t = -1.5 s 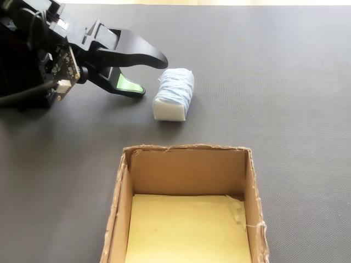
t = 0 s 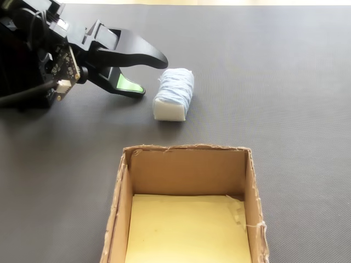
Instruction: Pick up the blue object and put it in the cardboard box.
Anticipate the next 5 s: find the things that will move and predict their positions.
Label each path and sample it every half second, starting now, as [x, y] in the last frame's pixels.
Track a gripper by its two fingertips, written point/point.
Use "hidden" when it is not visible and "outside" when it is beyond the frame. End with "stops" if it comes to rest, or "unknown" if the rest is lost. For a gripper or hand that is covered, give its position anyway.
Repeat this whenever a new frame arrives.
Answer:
light blue yarn-wrapped block: [173, 94] [173, 94] [173, 94] [173, 94] [173, 94] [173, 94] [173, 94] [173, 94] [176, 95] [180, 90] [184, 78]
black robot gripper: [166, 65]/[144, 93] [166, 65]/[144, 93] [166, 65]/[144, 93] [166, 65]/[144, 93] [168, 64]/[147, 92] [173, 63]/[150, 90] [178, 67]/[149, 89] [190, 83]/[155, 97] [196, 92]/[164, 102] [196, 86]/[169, 97] [199, 73]/[173, 89]

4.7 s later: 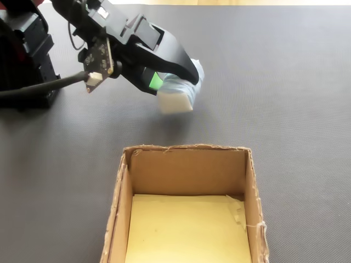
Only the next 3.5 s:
light blue yarn-wrapped block: [181, 86] [186, 77] [192, 72] [194, 196] [190, 234] [186, 225] stops
black robot gripper: [196, 82]/[170, 95] [202, 70]/[175, 89] [209, 64]/[181, 89] [197, 124]/[181, 146] [198, 109]/[186, 140] [205, 36]/[192, 79] [190, 32]/[172, 70] [167, 67]/[144, 95]

